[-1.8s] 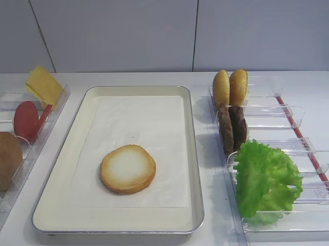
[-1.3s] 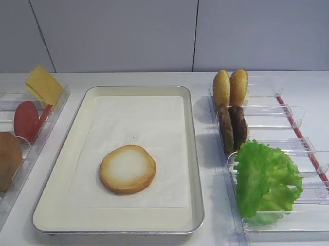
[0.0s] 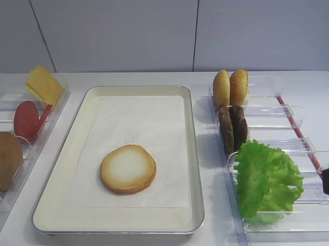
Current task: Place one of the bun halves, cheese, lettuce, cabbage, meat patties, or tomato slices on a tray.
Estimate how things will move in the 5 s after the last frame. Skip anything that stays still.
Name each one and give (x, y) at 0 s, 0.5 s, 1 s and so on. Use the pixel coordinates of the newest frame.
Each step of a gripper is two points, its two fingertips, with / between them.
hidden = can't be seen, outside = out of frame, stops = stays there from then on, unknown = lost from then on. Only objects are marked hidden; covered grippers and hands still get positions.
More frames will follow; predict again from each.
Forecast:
green lettuce leaf: (252, 179) (252, 179) (252, 179) (251, 179) (250, 179) (243, 172) (195, 157) (111, 159) (102, 165) (114, 169) (122, 168)
robot's right gripper: outside (298, 141)/outside (266, 160)/(308, 158) (234, 164)/(276, 163) (227, 164)/(265, 166) (242, 176)/(248, 176) (200, 149)/(204, 150) (100, 142)/(104, 143) (100, 161)/(102, 162) (120, 160)/(122, 159) (135, 158)/(137, 158)

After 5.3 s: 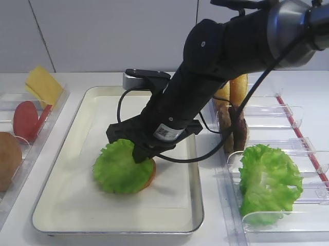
robot's right gripper: (135, 159)/(138, 158) (130, 161)/(157, 155) (159, 148)/(187, 136) (156, 130)/(187, 121) (226, 130)/(261, 115) outside outside stops

